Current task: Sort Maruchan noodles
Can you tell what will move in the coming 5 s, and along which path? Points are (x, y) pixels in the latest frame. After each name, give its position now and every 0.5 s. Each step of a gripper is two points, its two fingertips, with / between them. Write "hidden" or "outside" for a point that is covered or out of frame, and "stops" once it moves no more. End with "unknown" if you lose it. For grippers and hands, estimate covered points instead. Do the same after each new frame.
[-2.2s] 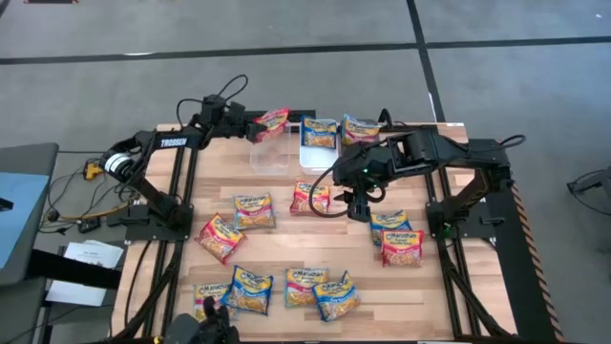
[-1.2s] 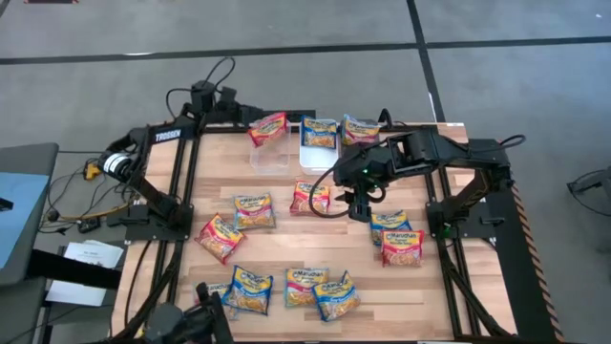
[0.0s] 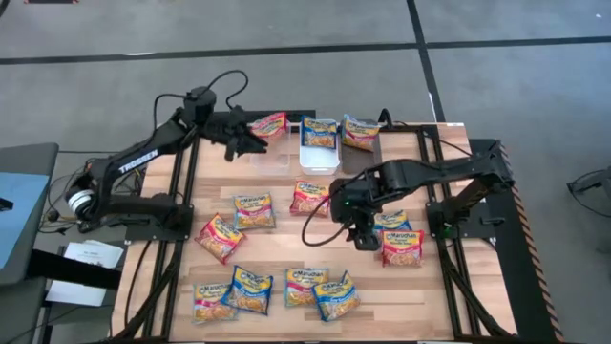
blue noodle packet: (336, 297) (336, 297) (336, 297) (336, 297) (336, 297) (337, 297) (342, 293) (345, 286) (340, 268) (328, 227) (322, 183)
robot's left gripper: (268, 143)/(266, 149) (265, 170)/(265, 176) (268, 202)/(267, 210) (267, 218)/(267, 228) (267, 220)/(267, 230) (267, 220)/(268, 230) (267, 220)/(268, 230) (267, 220)/(268, 230) (268, 218)/(269, 228) (268, 214)/(270, 224) (275, 197)/(277, 206)
robot's right gripper: (347, 242)/(344, 230) (343, 252)/(339, 238) (335, 255)/(330, 238) (333, 280)/(329, 264) (332, 293)/(329, 277) (336, 294)/(334, 278) (339, 295)/(338, 280) (339, 287)/(339, 287) (336, 270)/(336, 270) (325, 233)/(325, 233) (318, 185)/(318, 184)

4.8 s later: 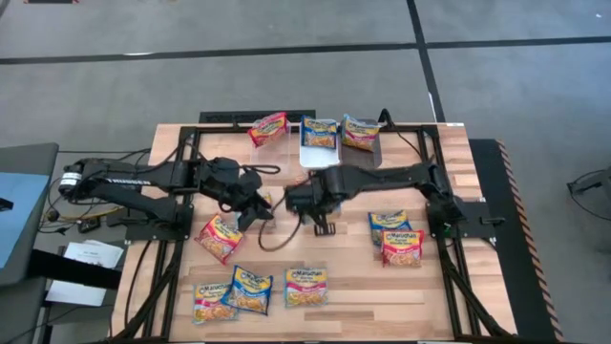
blue noodle packet: (323, 199) (320, 158) (319, 137) (319, 135) (320, 136) (320, 136) (322, 137) (321, 141) (321, 144) stops
robot's left gripper: (272, 207)/(273, 216) (274, 176)/(277, 186) (270, 164)/(274, 173) (268, 164)/(273, 173) stops
robot's right gripper: (318, 206)/(318, 206) (318, 156)/(318, 155) (314, 124)/(314, 124) (315, 123)/(315, 123) (318, 130)/(318, 130) (318, 133)/(318, 132) (319, 131)/(319, 130) (319, 136)/(319, 135) (316, 138)/(316, 133) (314, 140)/(315, 131) (309, 145)/(310, 136)

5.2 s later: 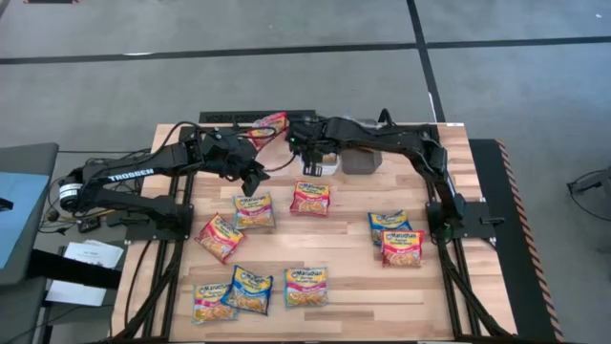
robot's left gripper: (265, 167)/(269, 176) (261, 171)/(265, 180) (258, 174)/(262, 184) (261, 194)/(262, 206) (253, 225)/(253, 237) (241, 231)/(240, 241) (235, 220)/(236, 228) (244, 207)/(244, 217) (243, 201)/(241, 211) (236, 200)/(235, 210) (236, 196)/(237, 207)
robot's right gripper: (310, 153)/(311, 144) (325, 174)/(327, 165) (345, 209)/(345, 200) (354, 244)/(356, 234) (369, 266)/(372, 257) (375, 272)/(379, 262) (373, 260)/(377, 250) (373, 261)/(377, 250) (375, 262)/(378, 251) (374, 248)/(376, 237) (395, 240)/(398, 231)

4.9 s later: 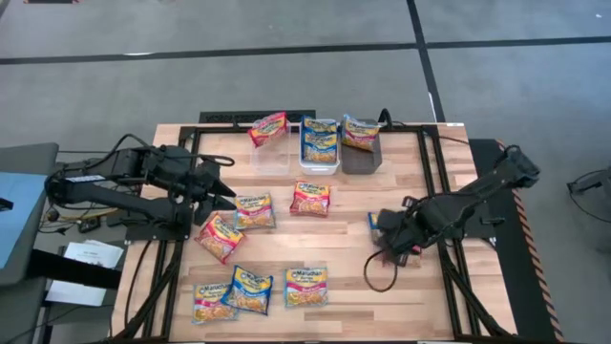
red noodle packet: (402, 247) (402, 247) (402, 247) (405, 248) (402, 249) (398, 249) (390, 240) (372, 226) (357, 212) (335, 201) (316, 192)
robot's left gripper: (237, 196)/(237, 207) (235, 197)/(235, 208) (234, 196)/(234, 208) (234, 196)/(234, 208) (234, 195)/(234, 207) (234, 192)/(236, 202) (235, 189)/(238, 199) (236, 188)/(240, 197) (239, 179)/(243, 190) (247, 159)/(252, 169) (268, 159)/(273, 168)
robot's right gripper: (391, 239)/(394, 229) (406, 242)/(410, 233) (402, 242)/(407, 230) (403, 246)/(407, 233) (404, 245)/(407, 237) (402, 243)/(402, 242) (393, 238)/(393, 238) (371, 224)/(371, 224) (361, 207)/(361, 207) (342, 196)/(342, 196) (322, 184)/(322, 184)

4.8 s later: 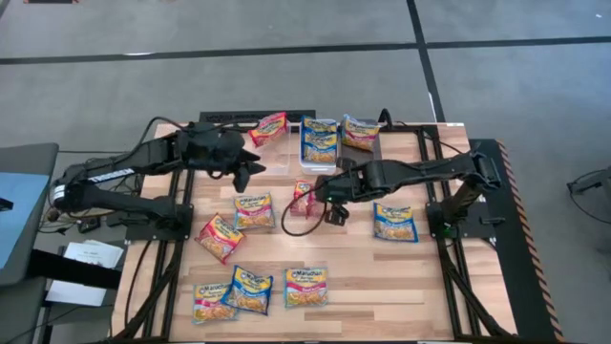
red noodle packet: (321, 196) (309, 185) (305, 182) (305, 182) (305, 182) (302, 181) (296, 180) (295, 180) (290, 180) (272, 168) (265, 149)
robot's left gripper: (261, 158)/(266, 167) (278, 159)/(282, 168) (291, 161)/(295, 170) (295, 160)/(299, 169) (296, 163)/(299, 171) (297, 164)/(300, 172) (296, 165)/(299, 172) (297, 167)/(297, 170) (288, 174)/(288, 177) (266, 162)/(267, 165) (259, 143)/(260, 146)
robot's right gripper: (328, 191)/(328, 191) (317, 176)/(317, 176) (316, 172)/(316, 172) (316, 172)/(316, 172) (316, 172)/(316, 172) (312, 172)/(312, 171) (307, 172)/(307, 172) (307, 173)/(307, 171) (306, 176)/(309, 167) (311, 173)/(314, 163) (321, 172)/(323, 162)

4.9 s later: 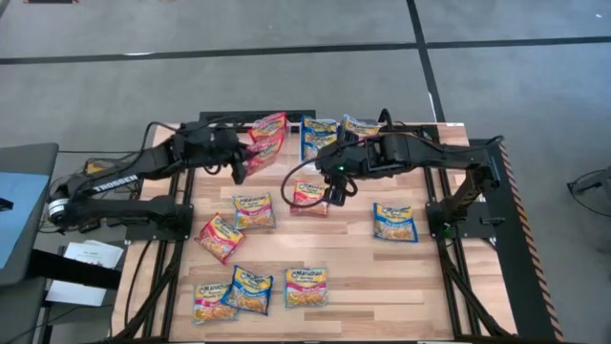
red noodle packet: (264, 152) (269, 139) (272, 136) (273, 138) (274, 138) (274, 139) (273, 141) stops
robot's left gripper: (257, 148)/(259, 150) (260, 135)/(261, 138) (264, 132)/(266, 134) (267, 134)/(268, 136) (266, 134)/(268, 136) (263, 133)/(268, 137) (263, 134)/(268, 139) (257, 127)/(262, 132) (251, 124)/(255, 129) (258, 142)/(258, 148) (262, 164)/(260, 168)
robot's right gripper: (320, 173)/(323, 164) (321, 169)/(324, 160) (320, 169)/(323, 160) (321, 170)/(324, 160) (321, 166)/(324, 157) (321, 166)/(324, 156) (321, 166)/(324, 156) (321, 166)/(324, 157) (326, 172)/(329, 162) (342, 194)/(346, 181) (334, 242)/(334, 228)

